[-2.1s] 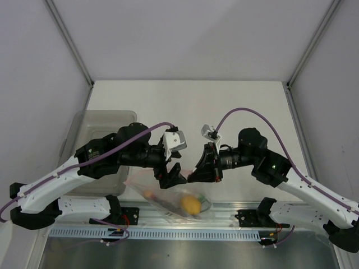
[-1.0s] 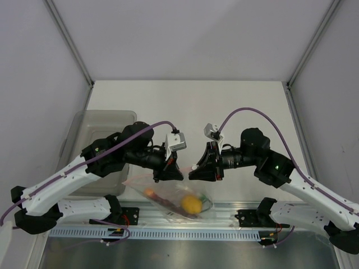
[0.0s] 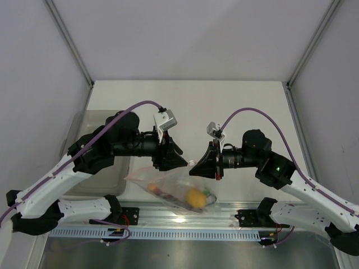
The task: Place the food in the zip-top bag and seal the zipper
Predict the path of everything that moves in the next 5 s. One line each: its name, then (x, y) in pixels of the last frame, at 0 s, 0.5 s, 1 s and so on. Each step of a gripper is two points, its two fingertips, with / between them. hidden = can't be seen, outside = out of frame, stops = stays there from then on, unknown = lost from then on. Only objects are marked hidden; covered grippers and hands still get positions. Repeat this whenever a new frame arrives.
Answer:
clear zip-top bag with food: (176, 188) (176, 188) (176, 188) (176, 187) (176, 187) (176, 187) (176, 187) (177, 186) (177, 186) (182, 184) (185, 184)
robot's left gripper: (183, 153)/(187, 163) (188, 153)/(192, 163) (189, 156)/(191, 163) (189, 158)/(190, 161) (189, 160)/(189, 161) (189, 162)/(189, 162) (189, 161)/(189, 162) (188, 162)/(188, 162) (189, 162)/(189, 162) (188, 158)/(188, 158) (179, 165)/(179, 165)
robot's right gripper: (189, 172)/(189, 172) (189, 172)/(189, 172) (188, 172)/(188, 172) (187, 172)/(187, 172) (187, 172)/(187, 172) (186, 171)/(186, 171) (186, 171)/(186, 171) (185, 167)/(185, 166) (185, 164)/(185, 164) (189, 155)/(189, 155) (190, 152)/(190, 152)

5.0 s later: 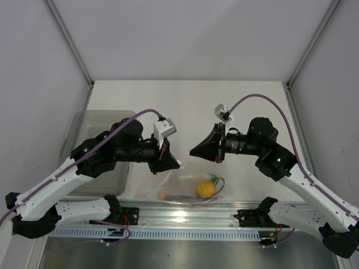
clear zip-top bag with food: (185, 184) (185, 186) (185, 187) (185, 187) (186, 184) (188, 178) (192, 170) (194, 168) (195, 166) (204, 159) (216, 138)
robot's left gripper: (179, 165)/(179, 165) (179, 168)/(179, 168) (180, 169)/(180, 169) (180, 169)/(180, 169) (179, 167)/(179, 167) (179, 159)/(179, 159) (173, 160)/(173, 160) (161, 163)/(161, 163) (153, 161)/(156, 162) (125, 139)/(149, 143) (143, 142)/(163, 150)
robot's right gripper: (190, 152)/(190, 152) (186, 162)/(186, 159) (184, 162)/(184, 161) (183, 164)/(183, 163) (182, 159)/(182, 159) (191, 141)/(191, 141) (207, 128)/(207, 128) (212, 128)/(212, 128) (212, 128)/(212, 128) (212, 125)/(212, 125) (241, 106)/(241, 106)

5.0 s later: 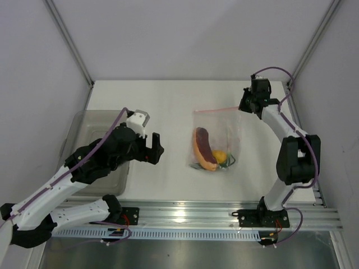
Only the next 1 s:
clear zip-top bag with food: (215, 139) (223, 127) (223, 127)
robot's left gripper: (142, 142)/(162, 149) (152, 142)/(171, 150) (154, 142)/(173, 149)
robot's right gripper: (240, 107)/(240, 107) (251, 101)/(252, 102) (240, 101)/(258, 106)

